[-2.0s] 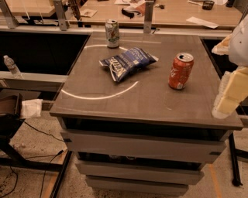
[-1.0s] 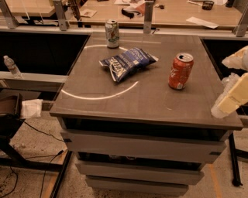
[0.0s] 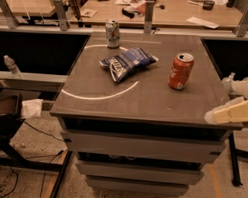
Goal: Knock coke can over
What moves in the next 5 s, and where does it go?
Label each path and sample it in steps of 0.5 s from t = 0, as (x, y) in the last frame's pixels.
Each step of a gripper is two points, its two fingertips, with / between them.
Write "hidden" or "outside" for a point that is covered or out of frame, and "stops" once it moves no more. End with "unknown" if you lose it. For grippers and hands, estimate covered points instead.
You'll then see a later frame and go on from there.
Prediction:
robot gripper: (206, 118)/(233, 85) (202, 123)/(227, 89) (198, 124)/(221, 87) (195, 121)/(215, 83) (191, 118)/(210, 82) (189, 110)/(208, 78) (185, 102)/(205, 73) (179, 97)/(197, 69) (173, 91)/(190, 65) (168, 86)/(183, 63) (164, 79)/(177, 64)

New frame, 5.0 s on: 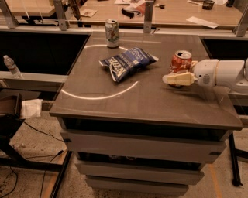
red coke can: (180, 69) (182, 64) (186, 57) (189, 51) (188, 50) (187, 50) (183, 48) (181, 50) (184, 56) (187, 60) (189, 64)
robot gripper: (164, 79)/(177, 64) (166, 73)/(178, 59) (170, 68)/(180, 51) (172, 64)/(180, 45) (172, 63)/(178, 42) (172, 63)/(177, 42) (170, 62)/(172, 39) (173, 64)/(169, 42) (179, 69)/(172, 49) (185, 71)/(174, 54) (189, 74)/(176, 59)

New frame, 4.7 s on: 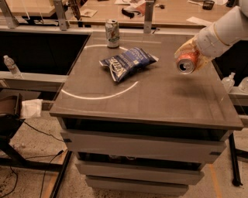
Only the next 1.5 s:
red coke can: (188, 61) (190, 65) (192, 69) (193, 72)
robot gripper: (187, 71)/(175, 55) (190, 75)/(177, 60) (193, 79)/(178, 65) (195, 82)/(179, 69)

